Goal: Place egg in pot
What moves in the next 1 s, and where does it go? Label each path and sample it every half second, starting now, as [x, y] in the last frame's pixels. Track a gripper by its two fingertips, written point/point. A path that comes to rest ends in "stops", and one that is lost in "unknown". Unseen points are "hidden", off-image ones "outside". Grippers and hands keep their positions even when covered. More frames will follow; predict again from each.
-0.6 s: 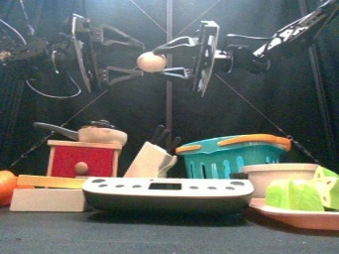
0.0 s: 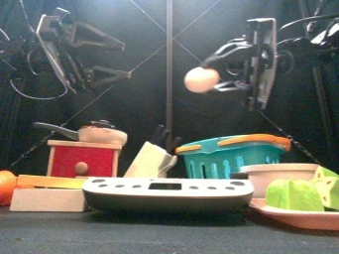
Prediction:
light brown egg: [202, 80] [261, 142] hidden
left gripper: [124, 47]/[130, 75] [117, 70]/[125, 97] [109, 76]/[121, 104]
right gripper: [203, 65]/[210, 88] [255, 132]/[269, 145] [267, 145]/[286, 163]

